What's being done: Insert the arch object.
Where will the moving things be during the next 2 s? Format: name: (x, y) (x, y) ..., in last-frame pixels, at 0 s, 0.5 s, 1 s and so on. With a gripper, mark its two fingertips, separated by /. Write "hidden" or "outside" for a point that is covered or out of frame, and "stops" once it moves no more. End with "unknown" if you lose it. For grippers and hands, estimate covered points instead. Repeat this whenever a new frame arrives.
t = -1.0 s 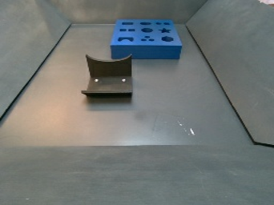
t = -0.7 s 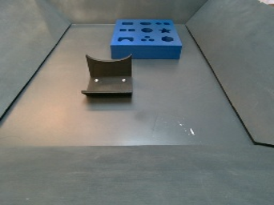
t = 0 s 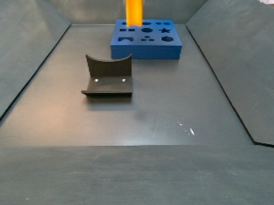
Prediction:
yellow arch peg: (134, 9) (125, 16) (121, 22) (127, 25) (129, 38)
robot gripper: (125, 5)/(144, 5) (115, 12)/(134, 12) (111, 18)/(130, 18) (117, 21)/(136, 21) (120, 35)/(137, 34)

